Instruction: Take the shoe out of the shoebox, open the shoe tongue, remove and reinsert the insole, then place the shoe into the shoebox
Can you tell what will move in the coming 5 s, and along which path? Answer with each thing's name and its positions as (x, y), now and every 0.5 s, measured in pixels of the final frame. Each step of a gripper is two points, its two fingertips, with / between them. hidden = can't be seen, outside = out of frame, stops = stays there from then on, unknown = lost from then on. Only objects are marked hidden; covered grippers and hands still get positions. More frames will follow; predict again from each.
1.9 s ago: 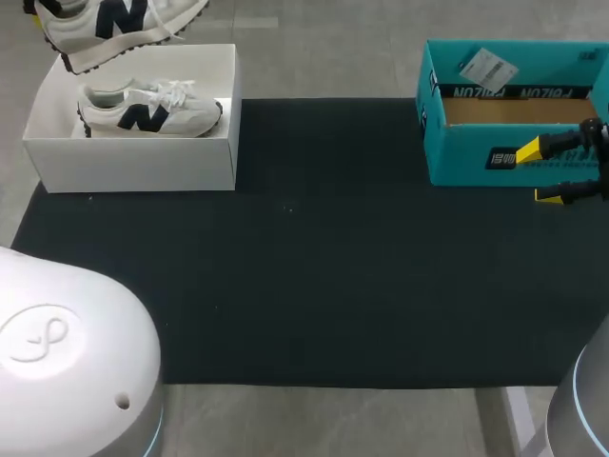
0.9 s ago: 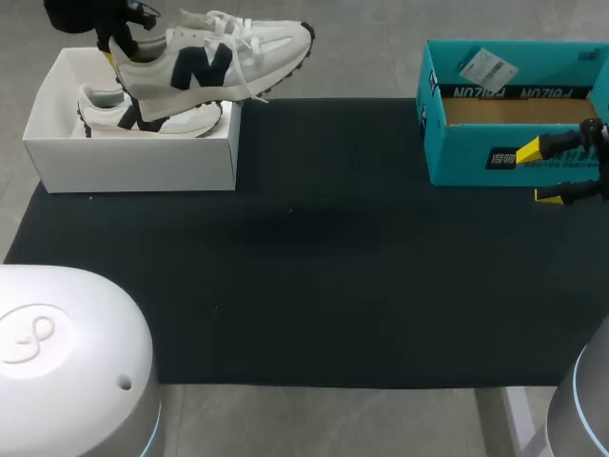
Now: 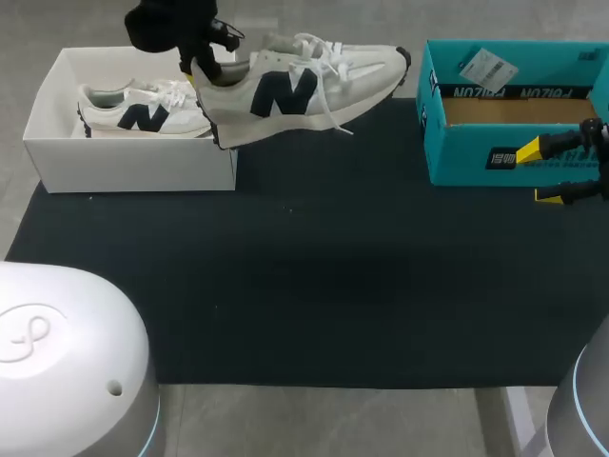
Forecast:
white sneaker with black logo: (298, 89) (332, 116) (355, 139) (359, 174) (359, 212) (359, 250) (367, 263) (376, 269) stops
left gripper: (197, 89)/(204, 87) (230, 114)/(237, 111) (252, 137)/(258, 134) (262, 172)/(269, 169) (270, 210)/(277, 208) (278, 248)/(285, 246) (287, 262)/(298, 259) (292, 264)/(311, 261) (276, 240)/(313, 237) (261, 217)/(315, 212) (258, 213)/(314, 208)

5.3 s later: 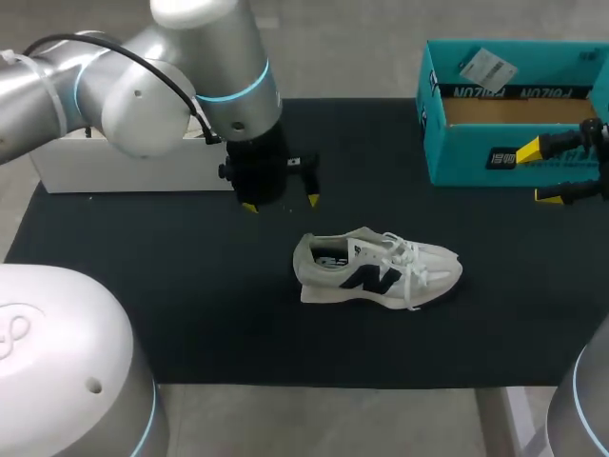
left gripper: (258, 213)/(313, 208) (253, 218)/(307, 202) (250, 225)/(291, 194) (251, 234)/(279, 191) (263, 249)/(280, 206) (275, 264)/(282, 221) (290, 277)/(289, 235) (301, 287)/(299, 244) (305, 294)/(302, 250) (315, 295)/(309, 251) (318, 291)/(311, 247)

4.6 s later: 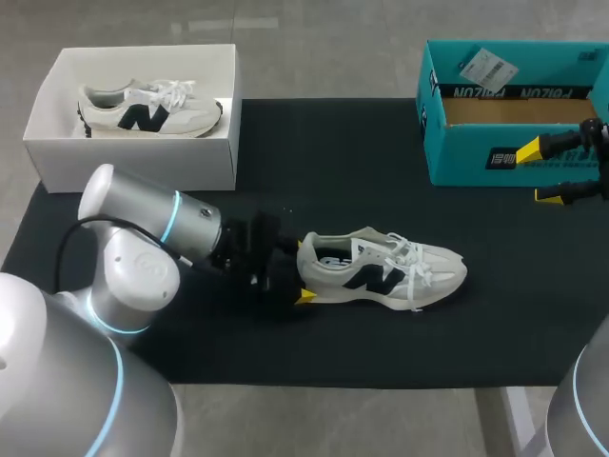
right gripper: (516, 159)/(535, 197) (516, 159)/(535, 197) (516, 159)/(535, 197) (516, 159)/(535, 197) (516, 159)/(535, 197) (516, 159)/(535, 197) (516, 159)/(535, 197) (516, 159)/(535, 197) (493, 157)/(515, 196) (441, 168)/(474, 204) (389, 192)/(434, 223)

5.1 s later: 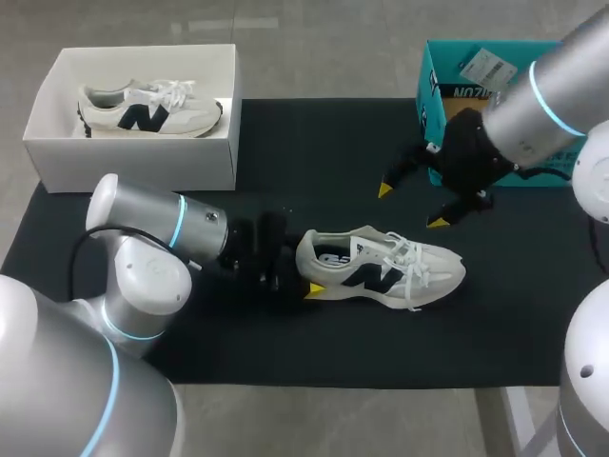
right gripper: (379, 197)/(426, 227) (341, 215)/(395, 232) (338, 236)/(394, 248) (348, 249)/(404, 255) (345, 253)/(400, 256) (352, 252)/(402, 252) (367, 244)/(392, 244) (389, 240)/(400, 240) (408, 246)/(417, 247) (426, 254)/(435, 255) (425, 253)/(448, 259)

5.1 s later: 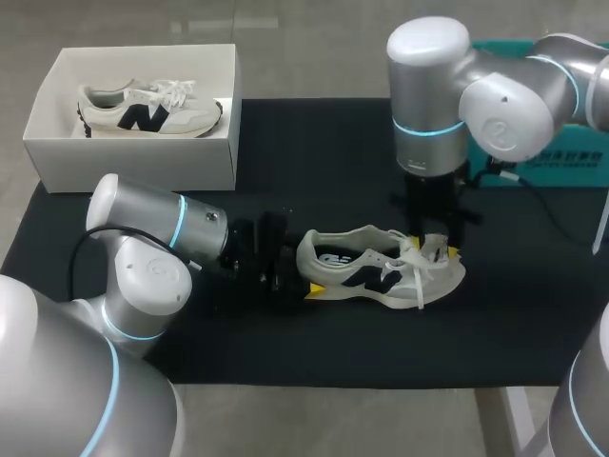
right gripper: (419, 250)/(449, 258) (386, 227)/(439, 239) (362, 222)/(420, 226) (362, 247)/(413, 230) (368, 257)/(397, 227) (339, 247)/(356, 216) (345, 237)/(353, 222) (355, 243)/(359, 234) (354, 248)/(357, 240) (353, 254)/(357, 246) (352, 261)/(356, 253)

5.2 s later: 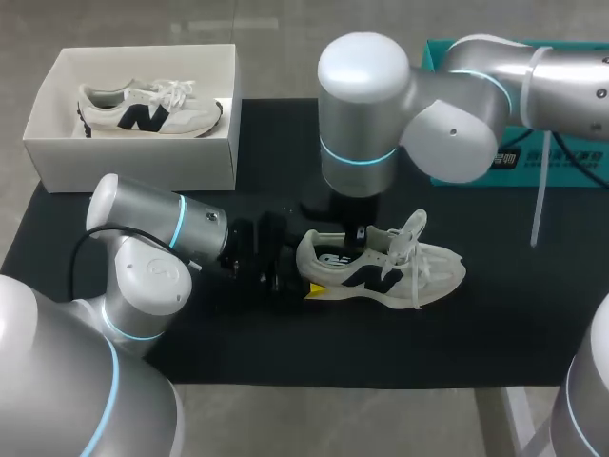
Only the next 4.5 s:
right gripper: (352, 264)/(356, 255) (356, 266)/(360, 253) (361, 268)/(363, 251) (364, 271)/(366, 251) (366, 274)/(369, 252) (368, 278)/(371, 255) (368, 274)/(371, 255) (369, 269)/(371, 254) (370, 264)/(372, 253) (370, 261)/(372, 252)

